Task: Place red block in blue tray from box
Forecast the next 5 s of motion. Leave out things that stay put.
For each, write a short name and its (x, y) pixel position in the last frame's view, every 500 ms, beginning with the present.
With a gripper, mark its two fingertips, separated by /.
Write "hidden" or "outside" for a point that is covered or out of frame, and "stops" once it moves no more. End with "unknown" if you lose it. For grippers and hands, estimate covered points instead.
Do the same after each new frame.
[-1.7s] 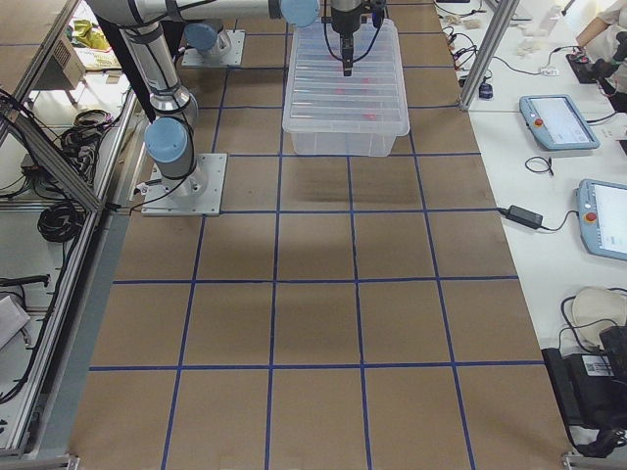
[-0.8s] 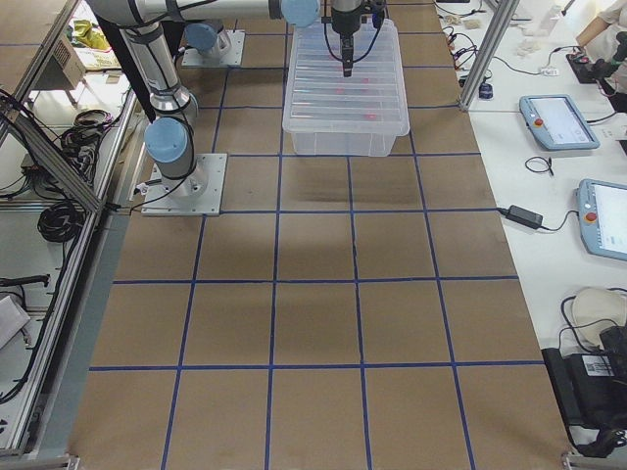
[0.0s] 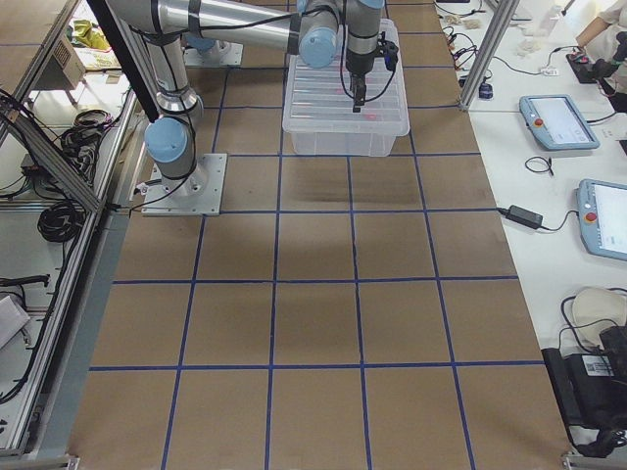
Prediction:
clear plastic box lid: (346, 74) (346, 77) (346, 79) (346, 81) (346, 87) (346, 92) (346, 97) (346, 101) (346, 103) stops
robot's left gripper: outside outside outside outside outside outside outside outside outside/(339, 2) (344, 8)/(344, 21) (342, 25)/(342, 38)
robot's right gripper: (354, 88)/(356, 109) (349, 123)/(352, 143) (346, 132)/(350, 152) (347, 140)/(350, 161) (348, 143)/(352, 164) (348, 150)/(351, 172) (348, 154)/(351, 176) (347, 160)/(350, 182) (347, 163)/(349, 186) (347, 165)/(350, 188) (347, 168)/(350, 191)

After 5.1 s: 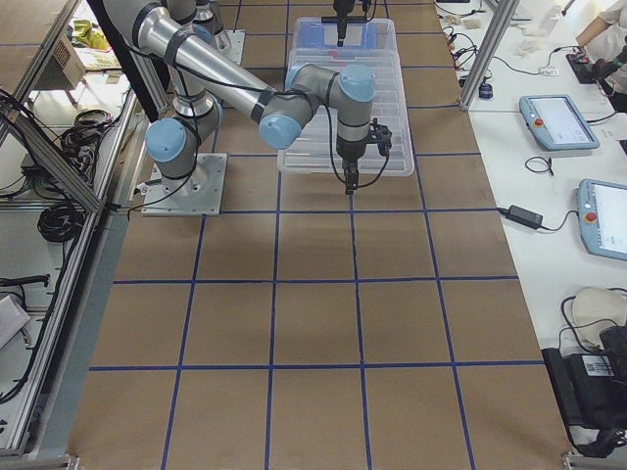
robot's left gripper: (342, 29)/(342, 41) (343, 38)/(343, 50) (344, 45)/(344, 58) (345, 50)/(345, 63) (345, 53)/(344, 66) (345, 57)/(344, 68) (344, 63)/(344, 67) (345, 60)/(345, 64) (345, 47)/(344, 51) (345, 19)/(345, 23) outside
robot's right gripper: (347, 170)/(349, 193) (347, 171)/(350, 194) (356, 160)/(359, 183) (353, 119)/(355, 141) (346, 75)/(344, 97) (342, 61)/(339, 82) stops

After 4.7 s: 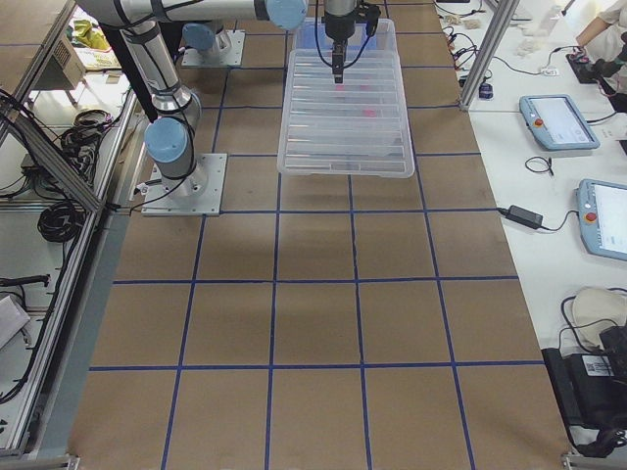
robot's left gripper: (347, 4)/(347, 8) outside outside (341, 1)/(341, 3) (340, 12)/(340, 15) (340, 20)/(340, 23) (339, 24)/(339, 27) (342, 16)/(342, 23) outside outside outside
robot's right gripper: (342, 62)/(339, 82) (342, 62)/(339, 82) (342, 62)/(339, 82) (342, 62)/(339, 82) (342, 63)/(340, 83) (345, 69)/(342, 89) (347, 101)/(348, 123) (350, 139)/(356, 164) (349, 178)/(353, 204) (343, 187)/(345, 213) (344, 184)/(344, 210)

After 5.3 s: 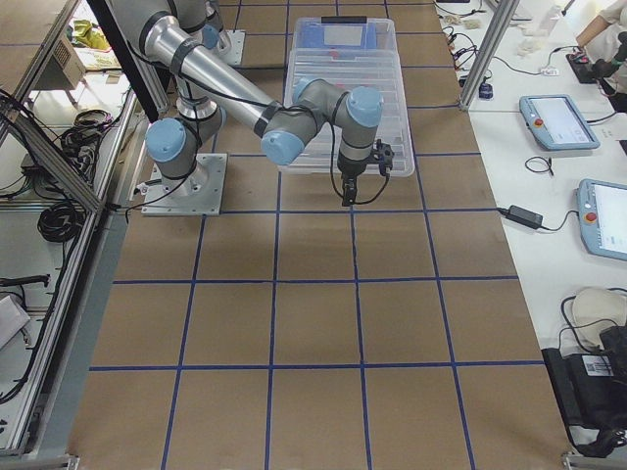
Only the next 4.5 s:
clear plastic box lid: (346, 109) (346, 100) (346, 92) (346, 85) (347, 78) (347, 76) stops
robot's right gripper: (345, 179)/(346, 204) (346, 169)/(348, 193) (347, 159)/(350, 183) (347, 152)/(350, 175) (347, 141)/(351, 163) (347, 135)/(351, 157) (348, 133)/(352, 155) (356, 120)/(361, 141) (347, 83)/(351, 105) (343, 56)/(344, 76)

